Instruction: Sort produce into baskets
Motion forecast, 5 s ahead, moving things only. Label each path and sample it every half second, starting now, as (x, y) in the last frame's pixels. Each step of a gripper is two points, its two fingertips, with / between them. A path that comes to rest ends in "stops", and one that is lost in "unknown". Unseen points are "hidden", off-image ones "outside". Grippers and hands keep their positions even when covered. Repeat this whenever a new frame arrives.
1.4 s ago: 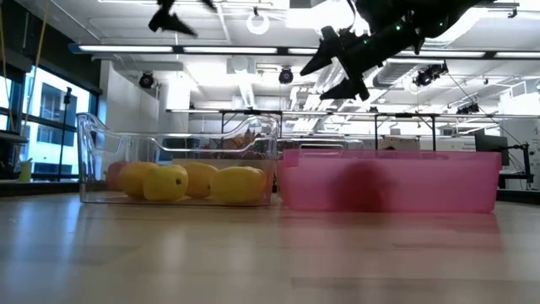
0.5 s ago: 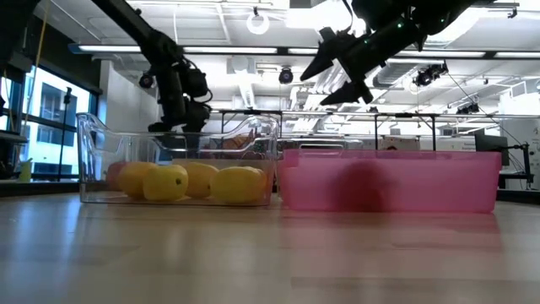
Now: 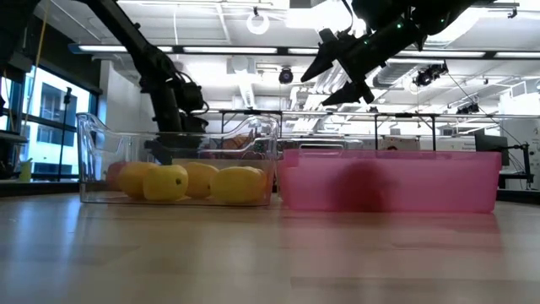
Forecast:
orange fruit: hidden hidden hidden (197, 103) (257, 108) (293, 111) hidden hidden hidden hidden hidden
robot's left gripper: (173, 174)/(192, 172) (165, 189)/(184, 189) (168, 178)/(177, 179) (192, 101)/(202, 97) (273, 110)/(282, 103) (292, 124)/(303, 116) (290, 122)/(304, 111) (206, 98)/(220, 100) (137, 142)/(162, 146) (127, 161)/(153, 168) (124, 163)/(151, 171)
robot's right gripper: (302, 81)/(322, 104) (302, 81)/(322, 104) (303, 82)/(322, 105) (297, 67)/(313, 93) (299, 27)/(309, 58) (313, 5)/(323, 36) (314, 6)/(324, 36) (314, 19)/(326, 46) (315, 29)/(329, 55) (311, 50)/(328, 74) (310, 58)/(327, 81)

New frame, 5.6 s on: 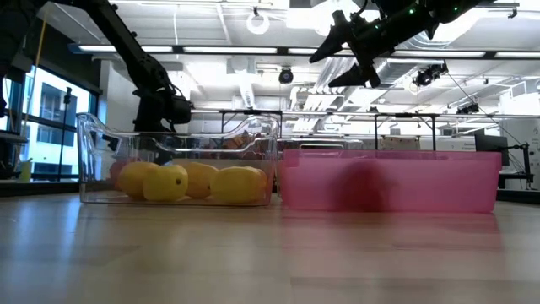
red bell pepper: (127, 175) (127, 176) (117, 177) (117, 177) (116, 177) (125, 168) (179, 127) (232, 86) (280, 56) (306, 70) (317, 124)
dark round produce: (360, 187) (360, 187) (360, 187) (360, 187) (360, 187) (360, 187) (360, 187) (360, 187) (360, 187) (360, 187) (374, 187)
robot's left gripper: (123, 172)/(151, 180) (123, 173)/(148, 182) (134, 160)/(152, 167) (121, 154)/(138, 161) (120, 167)/(140, 174) (99, 176)/(120, 185) (108, 182)/(126, 189) (186, 95)/(202, 85) (302, 76)/(316, 50) (318, 90)/(335, 60) (323, 82)/(340, 31)
robot's right gripper: (311, 62)/(328, 85) (311, 64)/(328, 86) (312, 66)/(330, 88) (312, 66)/(330, 88) (313, 68)/(331, 90) (314, 69)/(332, 92) (314, 70)/(333, 92) (316, 70)/(336, 90) (316, 44)/(333, 65) (342, 30)/(357, 53) (344, 35)/(358, 56)

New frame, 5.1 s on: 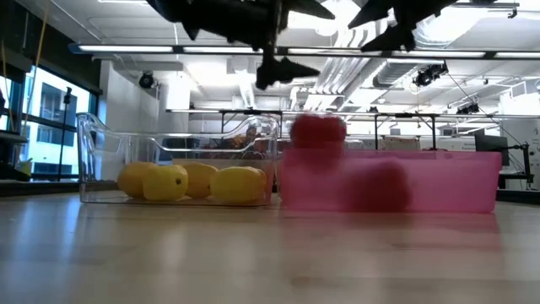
red bell pepper: (318, 142) (312, 169) (309, 185) stops
dark round produce: (379, 187) (398, 187) (410, 187) stops
robot's left gripper: (321, 74)/(336, 22) (263, 6)/outside (189, 38)/outside (162, 84)/(151, 36) (160, 99)/(152, 51) (159, 102)/(152, 55) (159, 104)/(152, 58) (158, 105)/(151, 59) (146, 68)/(128, 15) (145, 68)/(126, 14) (143, 79)/(117, 46)
robot's right gripper: (347, 30)/(360, 51) outside/(385, 17) (387, 1)/(393, 43) outside/(393, 34) outside/(413, 39) (447, 13)/(416, 59) (438, 59)/(413, 96) stops

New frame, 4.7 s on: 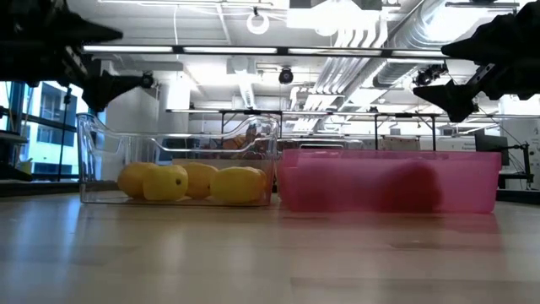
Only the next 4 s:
robot's left gripper: (144, 79)/(123, 36) (142, 78)/(115, 46) stops

